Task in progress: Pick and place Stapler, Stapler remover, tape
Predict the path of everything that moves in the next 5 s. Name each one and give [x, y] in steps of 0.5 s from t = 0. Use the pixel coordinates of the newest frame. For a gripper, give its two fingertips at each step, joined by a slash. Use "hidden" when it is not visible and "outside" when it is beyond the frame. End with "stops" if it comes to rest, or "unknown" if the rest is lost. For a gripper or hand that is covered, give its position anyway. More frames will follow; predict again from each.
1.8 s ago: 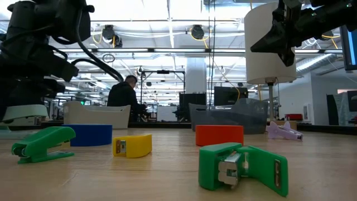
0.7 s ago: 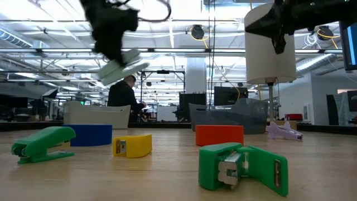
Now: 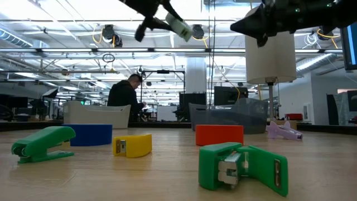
pale green stapler: [178, 27] [193, 34] [198, 31] [198, 25] [200, 18] [202, 17] [204, 19] [207, 21] [209, 21] stops
robot's left gripper: [178, 29]/[182, 21] [192, 35]/[195, 28] [195, 31]/[198, 24] [194, 27]/[198, 20] [198, 17]/[202, 9] [199, 16]/[203, 8] [201, 22]/[204, 14] [206, 20]/[207, 12] [207, 20]/[208, 12] [207, 20]/[208, 12] [207, 24]/[209, 8]
robot's right gripper: [230, 27]/[230, 27] [232, 31]/[234, 31] [225, 24]/[230, 20] [210, 22]/[218, 17] [207, 13]/[216, 18] [209, 18]/[218, 19] [216, 24]/[223, 13] [216, 28]/[219, 12] [211, 33]/[213, 17] [212, 27]/[213, 19] [212, 27]/[213, 20]

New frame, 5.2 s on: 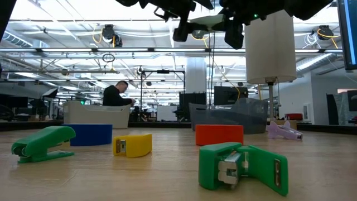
pale green stapler: [211, 23] [214, 34] [220, 53] [216, 81] [220, 94] [220, 104] [219, 113] [220, 117] [222, 119] stops
robot's left gripper: [206, 25]/[211, 6] [200, 44]/[211, 27] [163, 68]/[179, 62] [148, 69]/[164, 67] [149, 69]/[166, 66] [150, 68]/[166, 65] [149, 68]/[166, 65] [149, 68]/[166, 65] [153, 64]/[168, 61] [140, 62]/[147, 49] [82, 52]/[118, 26]
robot's right gripper: [213, 28]/[215, 21] [220, 34]/[223, 28] [218, 51]/[221, 47] [215, 76]/[218, 77] [221, 87]/[226, 88] [220, 99]/[225, 101] [220, 107]/[225, 108] [219, 103]/[225, 105] [225, 59]/[227, 63] [248, 47]/[248, 48] [256, 37]/[256, 39]

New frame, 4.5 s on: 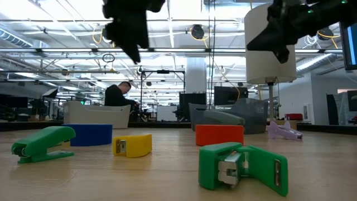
robot's left gripper: [140, 62]/[147, 49] [82, 52]/[118, 26] [18, 111]/[79, 93] [21, 137]/[70, 131] [21, 148]/[69, 143] [20, 163]/[46, 162] [67, 118]/[78, 113] outside outside outside outside
robot's right gripper: [248, 47]/[248, 48] [256, 37]/[256, 39] [258, 29]/[257, 31] [257, 27]/[257, 29] [257, 27]/[257, 29] [257, 27]/[257, 29] [258, 26]/[257, 28] outside outside outside outside

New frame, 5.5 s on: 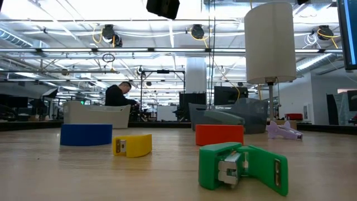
small green stapler: hidden hidden hidden hidden hidden hidden hidden hidden [218, 18] [218, 48] [224, 76]
robot's left gripper: outside outside outside outside outside outside outside [214, 5]/outside [192, 46]/[207, 10] [161, 76]/[176, 54] [160, 78]/[174, 62]
robot's right gripper: outside outside outside outside outside outside outside outside [214, 17]/[210, 18] [213, 59]/[211, 58] [219, 79]/[219, 78]

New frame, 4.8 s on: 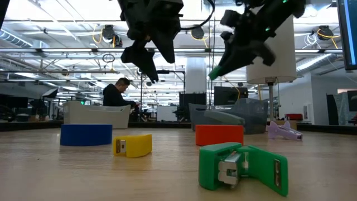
small green stapler: [220, 69] [231, 85] [241, 102] [248, 118] [250, 124] [251, 126] stops
robot's left gripper: [158, 80]/[173, 64] [159, 73]/[171, 58] [156, 73]/[166, 53] [150, 77]/[160, 57] [151, 77]/[161, 58] [152, 74]/[161, 53] [141, 58]/[152, 22] [145, 44]/[167, 2] [130, 83]/[176, 49] [117, 131]/[167, 116] [97, 153]/[154, 141]
robot's right gripper: [218, 74]/[217, 72] [228, 88]/[227, 87] [242, 100]/[241, 100] [249, 112]/[247, 111] [249, 111]/[244, 109] [248, 96]/[242, 93] [252, 50]/[249, 52] [263, 25]/[258, 30] [266, 22]/[260, 28] [271, 18]/[263, 25] [271, 18]/[263, 25]

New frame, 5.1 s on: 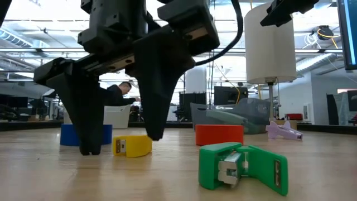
small yellow stapler: [132, 146] [132, 146] [144, 144] [157, 140] [169, 135] [177, 132] [177, 132] [177, 132] [178, 132] [184, 132] [184, 132]
robot's left gripper: [98, 157]/[156, 145] [113, 156]/[155, 148] [142, 152]/[154, 150] [162, 95]/[168, 91] [166, 75]/[170, 72] [162, 93]/[167, 92] [152, 112]/[154, 112] [163, 124]/[162, 124] [176, 126]/[175, 127] [173, 125]/[174, 125] [183, 122]/[183, 122]
robot's right gripper: [270, 18]/[263, 24] [270, 17]/[262, 24] [269, 15]/[261, 22] [271, 12]/[263, 19] [270, 6]/[261, 15] [269, 5]/[260, 14] [265, 7]/[258, 15] [259, 2]/[253, 10] [257, 4]/[252, 12] stops

